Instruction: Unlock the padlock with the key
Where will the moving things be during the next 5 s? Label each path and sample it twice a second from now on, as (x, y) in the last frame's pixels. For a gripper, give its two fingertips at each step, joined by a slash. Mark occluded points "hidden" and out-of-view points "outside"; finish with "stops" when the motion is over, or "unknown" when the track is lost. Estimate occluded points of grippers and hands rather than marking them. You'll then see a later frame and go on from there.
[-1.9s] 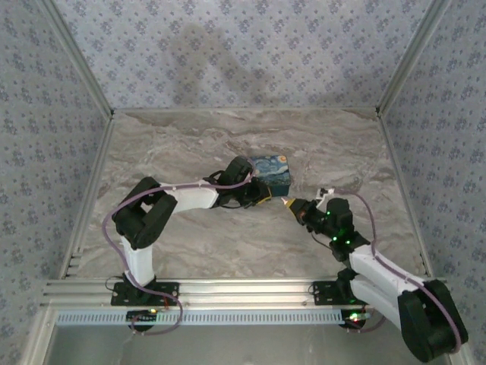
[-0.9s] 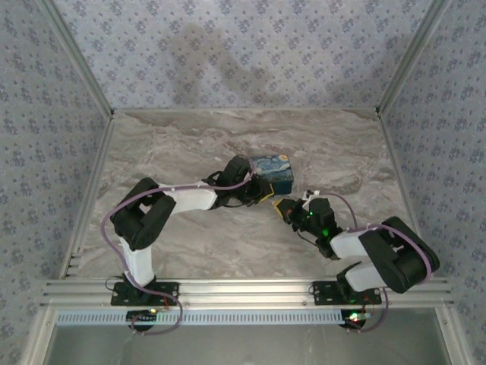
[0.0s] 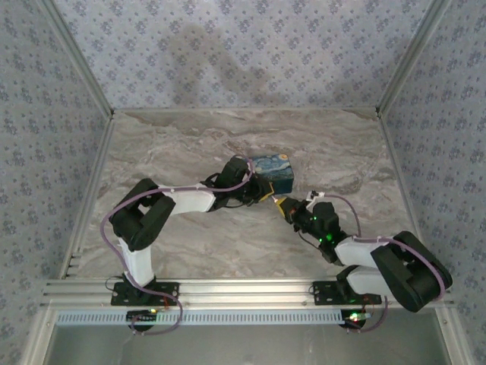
small silver key: (275, 199) (275, 201) (275, 201) (275, 200) (275, 198) (275, 197) (275, 193) (284, 200) (289, 204) (284, 200) (279, 195)
robot's right gripper: (278, 201)/(278, 202) (278, 203)/(278, 204) (278, 204)/(278, 205) (278, 203)/(278, 203) (278, 200)/(278, 200) (278, 198)/(278, 198) (277, 196)/(277, 196) (287, 197)/(287, 198) (293, 203)/(293, 203) (283, 195)/(283, 195) (281, 192)/(281, 192)

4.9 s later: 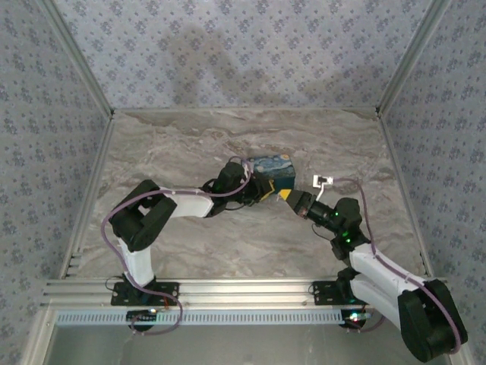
small blue padlock: (273, 191) (267, 196) (264, 198) (264, 198) (264, 198) hidden hidden (264, 198) stops
small silver key: (279, 195) (279, 195) (275, 189) (269, 184) (268, 182) (267, 180) (267, 179) (267, 180) (265, 182) (260, 185) (258, 186)
robot's left gripper: (271, 190)/(273, 188) (260, 202)/(267, 197) (248, 194)/(255, 192) (252, 188)/(261, 198) (259, 189)/(269, 205) (266, 182)/(275, 196) (268, 183)/(273, 189) (268, 183)/(268, 183) (260, 176)/(260, 176) (252, 186)/(252, 186) (251, 186)/(251, 186)
robot's right gripper: (281, 192)/(281, 192) (282, 192)/(282, 192) (275, 184)/(276, 184) (273, 181)/(273, 181) (270, 177)/(270, 177) (270, 173)/(270, 174) (270, 172)/(270, 172) (270, 173)/(270, 173) (287, 174)/(288, 180) (276, 180)/(278, 185) (262, 188)/(264, 195)

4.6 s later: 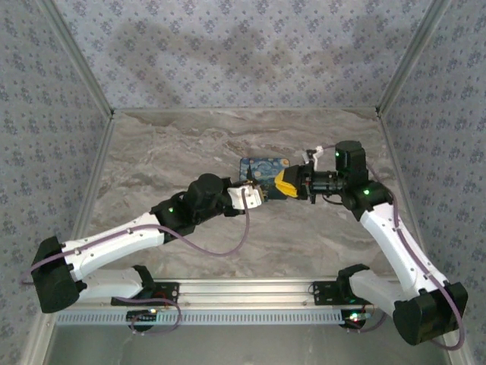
small silver key: (260, 185) (257, 186) (256, 186) (255, 187) (272, 176) (278, 176) (277, 180) (277, 180) (278, 176) (277, 176) (278, 172)
robot's left gripper: (252, 186)/(252, 186) (251, 186)/(251, 186) (252, 188)/(252, 188) (252, 188)/(252, 188) (241, 174)/(251, 191) (228, 162)/(239, 164) (265, 169)/(269, 168) (273, 171)/(275, 171) (276, 172)/(277, 172) (277, 173)/(277, 173) (276, 168)/(276, 168)
robot's right gripper: (275, 180)/(277, 185) (261, 188)/(264, 195) (257, 183)/(260, 190) (256, 187)/(257, 188) (268, 178)/(268, 179) (284, 178)/(284, 178) (280, 184)/(281, 184) (279, 183)/(280, 183) (282, 178)/(282, 178) (280, 178)/(280, 178) (286, 171)/(289, 168)

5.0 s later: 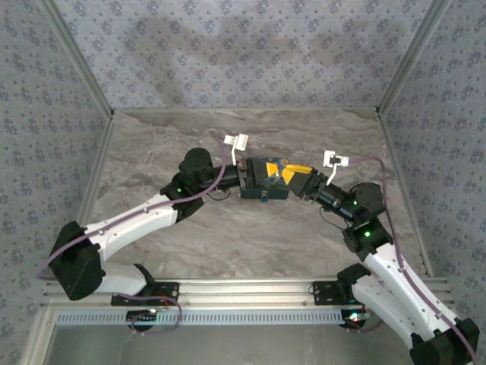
Starry Night tin box: (265, 179) (265, 179) (265, 179) (265, 179) (265, 179) (266, 177) (270, 176) (275, 176) (278, 178) stops
small silver key: (278, 172) (277, 170) (275, 170) (289, 154) hidden hidden hidden hidden hidden hidden hidden
robot's left gripper: (276, 168)/(276, 168) (276, 166)/(276, 166) (275, 166)/(275, 166) (252, 176)/(258, 175) (245, 211)/(264, 216) (256, 202)/(275, 211) (264, 195)/(281, 204) (272, 196)/(283, 203) (275, 197)/(286, 204) (264, 195)/(278, 202) (268, 193)/(282, 200)
robot's right gripper: (284, 171)/(287, 168) (278, 170)/(279, 168) (277, 172)/(277, 171) (294, 160)/(294, 160) (289, 136)/(289, 136) (278, 139)/(278, 139) (272, 151)/(272, 151) (267, 150)/(267, 150) (267, 151)/(267, 151) (297, 151)/(297, 151) (309, 161)/(310, 161)

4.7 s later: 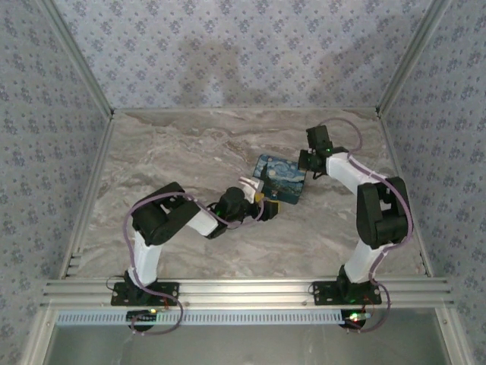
Starry Night tin box: (279, 179) (279, 177) (279, 176) (279, 175) (277, 178) (274, 180) (275, 181) (275, 181) (273, 181) (271, 181) (269, 182)
robot's left gripper: (264, 196)/(278, 203) (272, 194)/(285, 200) (272, 194)/(285, 200) (274, 196)/(284, 200) (275, 199)/(284, 204) (272, 201)/(280, 205) (278, 203)/(287, 206) (275, 203)/(281, 205) (276, 202)/(282, 204) (269, 202)/(275, 202) (272, 203)/(279, 204)
robot's right gripper: (308, 162)/(308, 162) (308, 159)/(308, 160) (304, 159)/(304, 159) (301, 159)/(302, 159) (298, 159)/(298, 159) (294, 160)/(294, 160) (294, 159)/(295, 159) (291, 160)/(292, 160) (292, 159)/(292, 159) (288, 161)/(289, 161) (288, 161)/(288, 161)

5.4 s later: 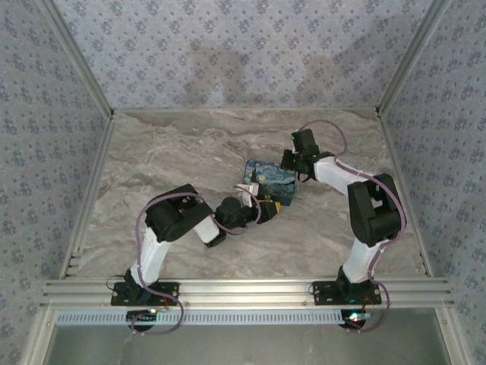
Starry Night tin box: (269, 182) (269, 183) (270, 183) (270, 184) (268, 184) (259, 180) (258, 177) (260, 174) (261, 171) stops
small blue padlock: (267, 202) (267, 203) (266, 203) (264, 203) (262, 203) (260, 200) (262, 195) (264, 190) (266, 186) (267, 182) (267, 181)
robot's left gripper: (272, 204)/(279, 204) (272, 206)/(276, 206) (268, 203)/(269, 203) (264, 204)/(265, 203) (262, 205)/(263, 205) (261, 202)/(262, 202) (262, 195)/(263, 195) (266, 188)/(266, 187) (266, 183)/(267, 183) stops
robot's right gripper: (288, 161)/(288, 161) (288, 161)/(288, 161) (288, 162)/(289, 162) (302, 162)/(303, 162) (304, 185)/(304, 185) (288, 172)/(288, 172) (300, 177)/(300, 177) (286, 192)/(286, 192) (275, 198)/(275, 198) (274, 194)/(274, 194) (273, 191)/(273, 191)

